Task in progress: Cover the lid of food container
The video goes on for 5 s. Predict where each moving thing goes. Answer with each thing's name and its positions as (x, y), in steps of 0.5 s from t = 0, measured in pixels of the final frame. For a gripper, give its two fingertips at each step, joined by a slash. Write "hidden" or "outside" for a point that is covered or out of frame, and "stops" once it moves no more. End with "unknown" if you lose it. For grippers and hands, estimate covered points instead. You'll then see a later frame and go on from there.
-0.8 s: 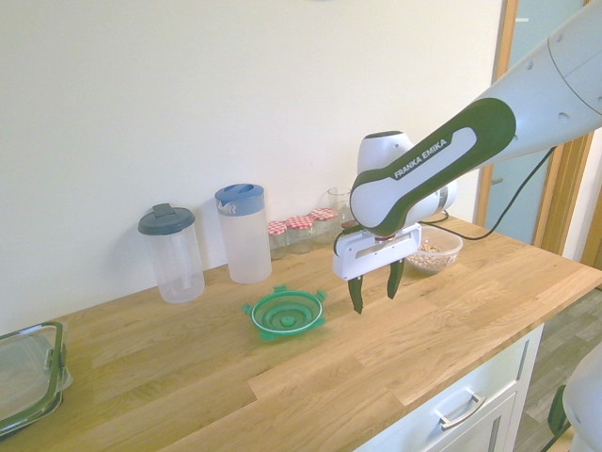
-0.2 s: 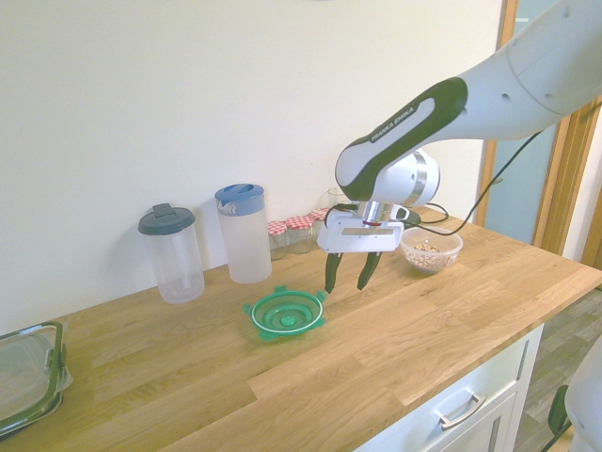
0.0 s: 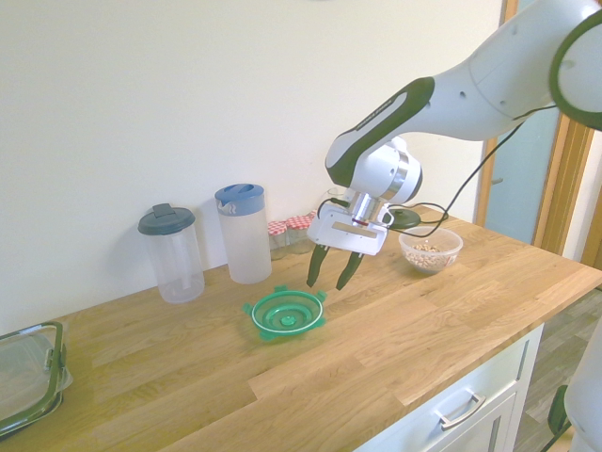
green round plastic lid: (287, 314) (287, 314) (286, 314) (285, 314) (283, 315) (280, 315) (274, 306) (307, 262) (360, 220) (415, 185) (440, 181)
robot gripper: (310, 286)/(339, 289) (293, 287)/(319, 296) (282, 290)/(314, 300) (279, 295)/(311, 306) (287, 304)/(308, 309) (293, 311)/(301, 313) (289, 302)/(295, 304) (319, 252)/(325, 251) (364, 207)/(369, 204) (411, 170)/(415, 168) (430, 168)/(433, 165)

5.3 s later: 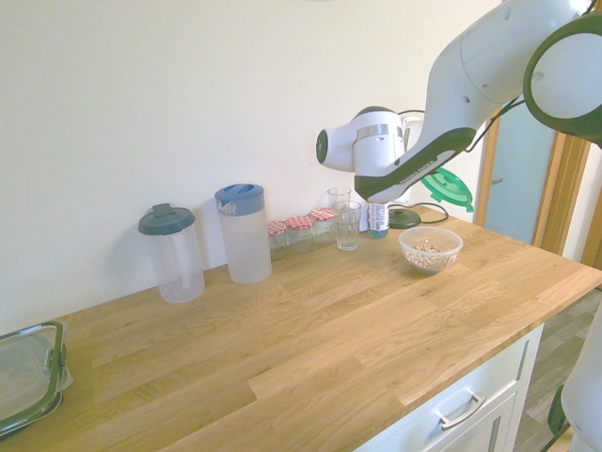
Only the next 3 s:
green round plastic lid: (445, 186) (450, 204) (447, 214) (444, 218) (440, 218) (437, 220) (436, 222)
robot gripper: (433, 176)/(435, 172) (437, 196)/(439, 192) (435, 207)/(437, 203) (431, 212)/(433, 208) (428, 212)/(429, 209) (425, 214)/(427, 211) (423, 217)/(425, 213)

